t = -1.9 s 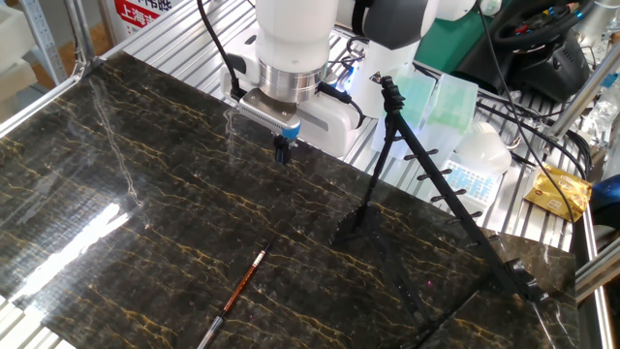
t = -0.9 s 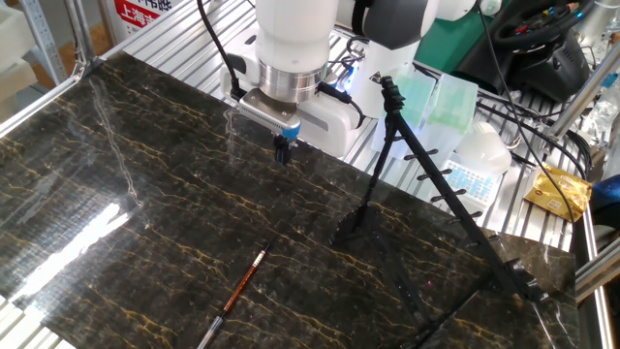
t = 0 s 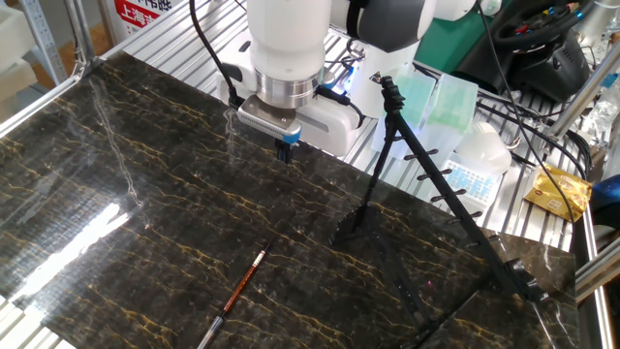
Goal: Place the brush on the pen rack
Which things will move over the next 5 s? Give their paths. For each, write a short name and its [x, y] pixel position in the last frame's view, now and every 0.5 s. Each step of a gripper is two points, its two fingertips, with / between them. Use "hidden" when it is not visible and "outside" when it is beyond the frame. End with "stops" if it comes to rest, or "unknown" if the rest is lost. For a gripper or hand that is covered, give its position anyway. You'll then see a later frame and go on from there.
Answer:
gripper: [285, 159]/[285, 159] [285, 159]/[285, 159] [285, 159]/[285, 159] [285, 159]/[285, 159] [284, 159]/[284, 159] [276, 160]/[276, 160] [276, 165]/[276, 165] [277, 170]/[277, 170] [277, 175]/[277, 175] [272, 183]/[272, 183] [272, 185]/[272, 185]

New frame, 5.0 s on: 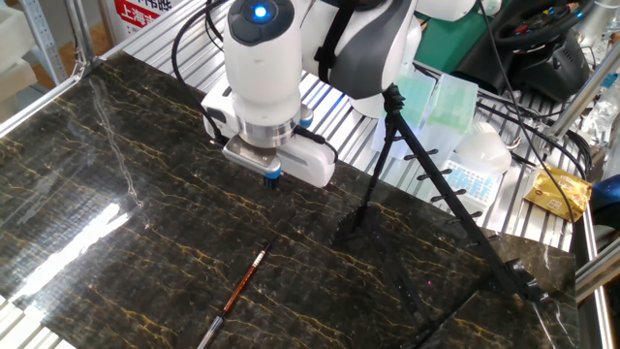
gripper: [272, 185]/[272, 185] [271, 187]/[271, 187] [270, 187]/[270, 187] [271, 187]/[271, 187] [269, 187]/[269, 187] [262, 196]/[262, 196] [254, 218]/[254, 218] [246, 235]/[246, 235] [242, 245]/[242, 245] [239, 256]/[239, 256] [236, 261]/[236, 261]

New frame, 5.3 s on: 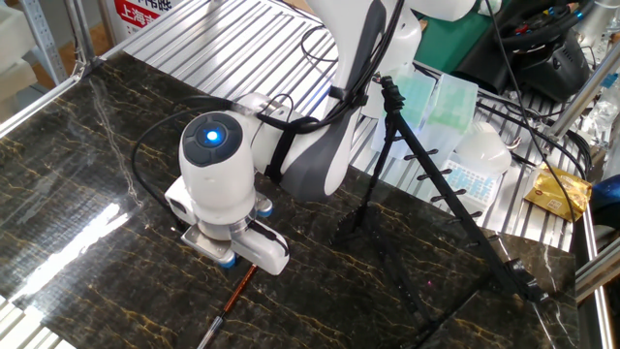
gripper: [237, 262]/[237, 262] [237, 263]/[237, 263] [238, 264]/[238, 264] [238, 263]/[238, 263] [239, 267]/[239, 267] [239, 275]/[239, 275] [239, 279]/[239, 279] stops

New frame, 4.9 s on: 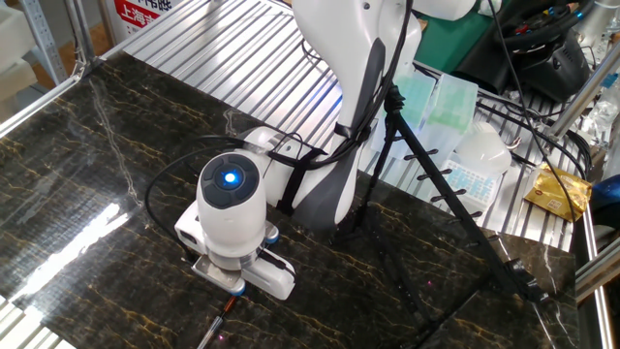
gripper: [240, 284]/[240, 284] [240, 284]/[240, 284] [222, 276]/[261, 296] [222, 276]/[261, 296] [222, 276]/[261, 296] [222, 276]/[261, 296] [222, 276]/[261, 295] [222, 276]/[261, 295] [222, 276]/[261, 295] [222, 276]/[261, 295] [242, 287]/[242, 287]

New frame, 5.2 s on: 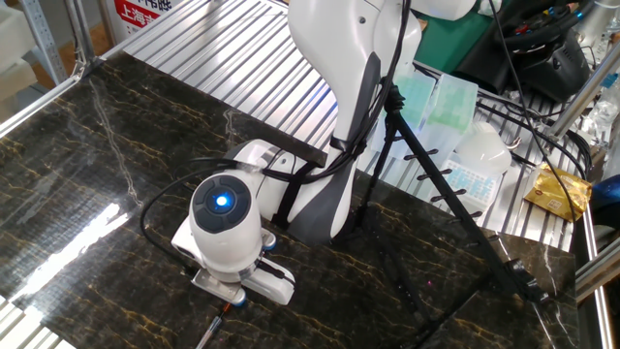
gripper: [242, 287]/[242, 287] [244, 284]/[244, 284] [244, 284]/[244, 284] [244, 284]/[244, 284] [244, 284]/[244, 284] [244, 284]/[244, 284] [240, 282]/[248, 286] [221, 275]/[260, 295] stops

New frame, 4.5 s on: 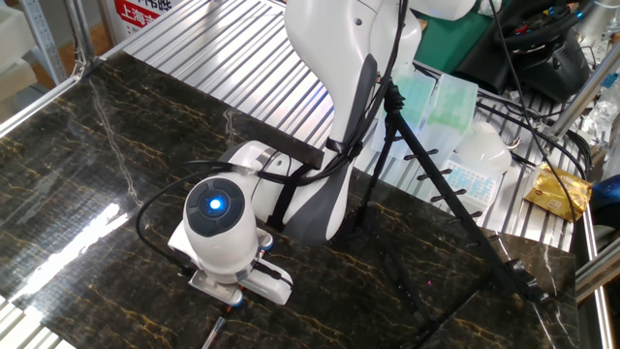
calligraphy brush with clear cap: [237, 296] [237, 296] [237, 296] [236, 295] [235, 295] [235, 295] [236, 293] [240, 285] [252, 272] [258, 266] [261, 263]
gripper: [221, 276]/[260, 296] [221, 277]/[260, 296] [221, 277]/[260, 296] [221, 277]/[260, 296] [221, 277]/[260, 296] [221, 277]/[260, 296] [241, 285]/[242, 286] [246, 273]/[247, 274] [261, 259]/[262, 259] [273, 253]/[274, 254] [276, 252]/[277, 252]

